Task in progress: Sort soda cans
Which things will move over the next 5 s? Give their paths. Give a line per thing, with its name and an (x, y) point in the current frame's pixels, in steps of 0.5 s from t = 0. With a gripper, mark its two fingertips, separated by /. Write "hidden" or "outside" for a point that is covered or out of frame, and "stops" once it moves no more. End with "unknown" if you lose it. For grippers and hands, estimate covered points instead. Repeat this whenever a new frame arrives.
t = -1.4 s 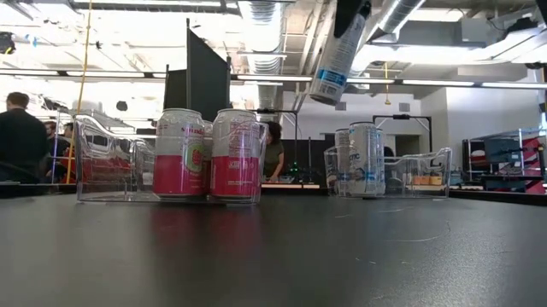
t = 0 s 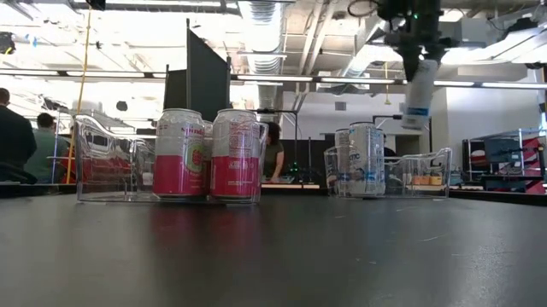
slim white and blue can: (420, 95) (410, 117) (400, 140) (390, 162) stops
robot's left gripper: outside outside outside outside outside outside outside outside outside (130, 27)/(130, 27) (105, 100)/(105, 100)
robot's right gripper: (407, 78)/(424, 79) (403, 115)/(417, 113) (386, 131)/(401, 129) (381, 147)/(397, 145) (381, 150)/(398, 147) (384, 143)/(401, 141) (382, 144)/(400, 142) (380, 143)/(401, 140) (383, 125)/(403, 123) (370, 90)/(389, 92) (341, 52)/(355, 61)

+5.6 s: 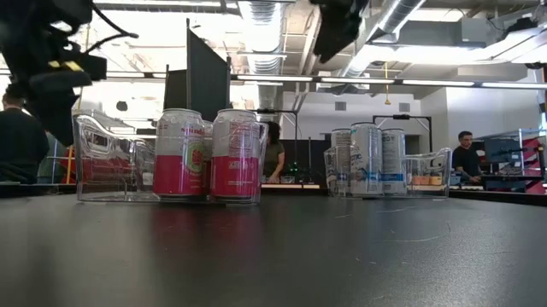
pink and white can: (179, 154) (171, 154) (162, 154) (154, 154) (150, 154) (153, 154) (175, 155) (230, 157) (264, 159) (298, 160) (304, 160)
pink and white can: (235, 156) (226, 156) (216, 155) (208, 155) (205, 155) (208, 155) (231, 156) (284, 158) (315, 159) (346, 161) (352, 161)
pink and white can: (197, 159) (189, 158) (182, 158) (175, 158) (172, 158) (174, 158) (193, 158) (235, 160) hidden hidden hidden
clear plastic bin: (170, 162) (161, 162) (152, 161) (144, 161) (140, 161) (143, 161) (166, 162) (227, 164) (261, 165) (295, 166) (302, 166)
robot's left gripper: (70, 141)/(70, 141) (92, 128)/(92, 128) (110, 108)/(110, 108) (107, 111)/(107, 111) (65, 134)/(65, 134) (30, 120)/(30, 120) (69, 165)/(69, 165) (152, 170)/(152, 170) (206, 181)/(206, 181) (217, 156)/(217, 156) (179, 147)/(178, 150)
robot's right gripper: (314, 53)/(321, 61) (307, 125)/(311, 127) (276, 179)/(277, 179) (239, 166)/(239, 166) (251, 167)/(251, 168) (255, 140)/(255, 140) (258, 141)/(258, 141) (288, 103)/(288, 103) (300, 102)/(301, 102) (307, 106)/(307, 106) (302, 103)/(302, 103)

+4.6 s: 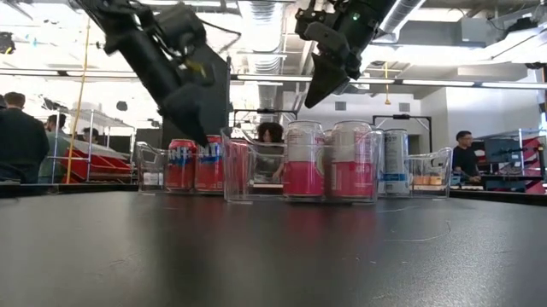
clear plastic bin: (196, 168) (196, 168) (196, 168) (188, 168) (168, 167) (148, 167) stops
orange Fanta can: (181, 165) (181, 165) (181, 165) (171, 165) (147, 164) (122, 164) stops
orange Fanta can: (211, 164) (211, 164) (211, 164) (204, 164) (186, 164) (168, 164) stops
orange Fanta can: (234, 166) (234, 166) (234, 166) (226, 166) (206, 166) (185, 165) stops
robot's left gripper: (208, 146)/(208, 146) (180, 146)/(178, 152) (182, 162)/(179, 169) (165, 186)/(164, 188) (141, 190)/(141, 190) (122, 189)/(122, 189) (132, 185)/(127, 193) (153, 146)/(152, 153) (164, 115)/(162, 114) (167, 108)/(164, 106) (167, 108)/(163, 106)
robot's right gripper: (307, 106)/(307, 106) (302, 103)/(302, 103) (301, 102)/(301, 102) (300, 102)/(300, 102) (297, 100)/(297, 100) (297, 100)/(297, 100) (297, 100)/(297, 100) (297, 100)/(297, 100) (303, 84)/(303, 84) (334, 191)/(334, 191) (290, 177)/(290, 177)

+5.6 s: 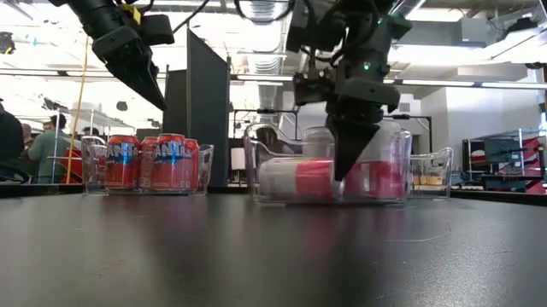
pink and white can: (300, 179) (301, 179) (302, 179) (303, 179) (303, 180) (303, 180) (304, 179) (305, 179) (305, 179) (303, 180) (296, 167)
robot's left gripper: (167, 108)/(163, 106) (185, 113)/(180, 111) (189, 109)/(185, 107) stops
robot's right gripper: (340, 179)/(340, 179) (298, 137)/(298, 137) (275, 108)/(276, 112) (281, 167)/(283, 167) (286, 182)/(288, 182) (289, 187)/(289, 186) (278, 163)/(278, 163) (290, 151)/(283, 153) (305, 193)/(295, 190) (300, 196)/(294, 194) (284, 165)/(280, 165)

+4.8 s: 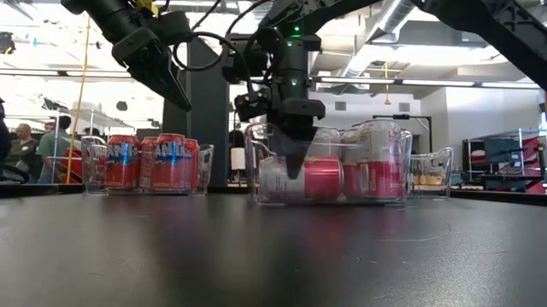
pink and white can: (301, 178) (290, 150) (286, 116) (283, 84) (284, 73) (288, 73) (284, 70) (279, 67) (277, 67) (275, 68) (274, 71)
robot's left gripper: (191, 108)/(186, 106) (191, 108)/(186, 106) (192, 107)/(187, 105) (215, 85)/(210, 84) (238, 53)/(228, 45) (263, 67)/(248, 59) (250, 52)/(237, 43) (256, 58)/(237, 45) (271, 66)/(257, 54) (267, 70)/(255, 63) (259, 80)/(247, 76)
robot's right gripper: (293, 180)/(287, 180) (279, 149)/(278, 150) (277, 109)/(280, 111) (271, 79)/(277, 82) (271, 68)/(277, 69) (272, 66)/(277, 67) (270, 63)/(275, 63) (267, 62)/(272, 62) (261, 59)/(266, 59) (262, 59)/(269, 58) (286, 61)/(293, 58)

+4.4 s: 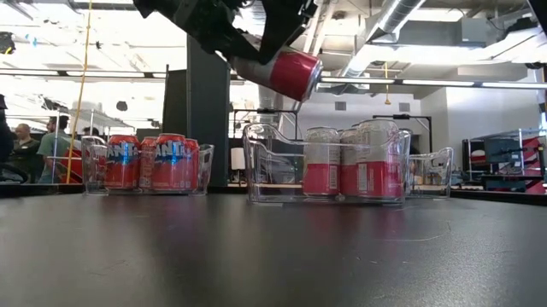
pink and white can: (275, 67) (274, 71) (273, 74) (271, 96) (272, 125) (274, 145) (276, 156) (287, 162) (291, 164) stops
pink and white can: (379, 161) (379, 161) (379, 161) (379, 161) (378, 161) (373, 161) (368, 161) stops
robot's left gripper: (269, 70)/(257, 63) (257, 85)/(244, 80) (263, 74)/(252, 74) (271, 89)/(261, 89) (274, 117)/(267, 114) (273, 127)/(268, 126) (272, 148)/(267, 150) (283, 147)/(277, 151) (288, 143)/(281, 150) (282, 122)/(275, 127) (294, 45)/(291, 39)
robot's right gripper: (261, 59)/(267, 60) (281, 59)/(289, 56) (317, 33)/(319, 32) outside outside outside outside outside outside outside outside

